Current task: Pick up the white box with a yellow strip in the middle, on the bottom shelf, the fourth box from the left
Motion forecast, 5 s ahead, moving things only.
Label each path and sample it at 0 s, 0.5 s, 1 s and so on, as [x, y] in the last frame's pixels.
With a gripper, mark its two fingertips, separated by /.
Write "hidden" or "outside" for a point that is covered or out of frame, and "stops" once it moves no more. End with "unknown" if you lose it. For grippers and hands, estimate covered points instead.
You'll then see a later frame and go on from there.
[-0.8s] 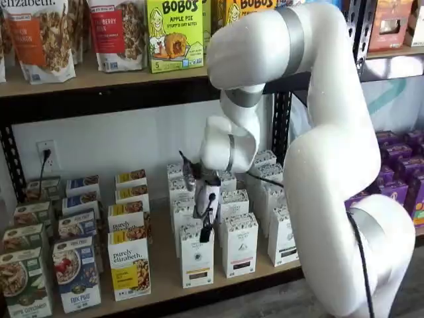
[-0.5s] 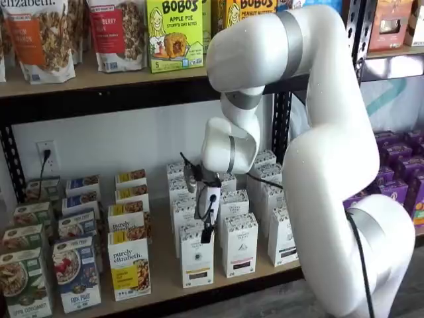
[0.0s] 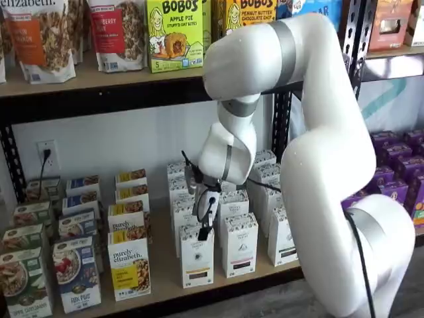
gripper: [202, 238]/[197, 215] [204, 234]/[198, 212] [204, 234]/[198, 214] [203, 238]/[197, 218] [202, 244]/[196, 224] [203, 248]/[197, 228] [202, 248]/[197, 230] [202, 246]/[197, 230] [201, 244]/[197, 231] stops

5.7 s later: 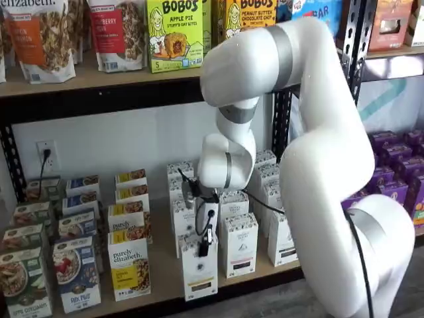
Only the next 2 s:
white box with yellow strip: [199, 266] [205, 264] [211, 262] [216, 252] [220, 242]
gripper: [203, 252]/[199, 239] [211, 255]/[207, 242] [217, 250]/[212, 236] [221, 240]/[216, 225] [227, 223]/[222, 209]

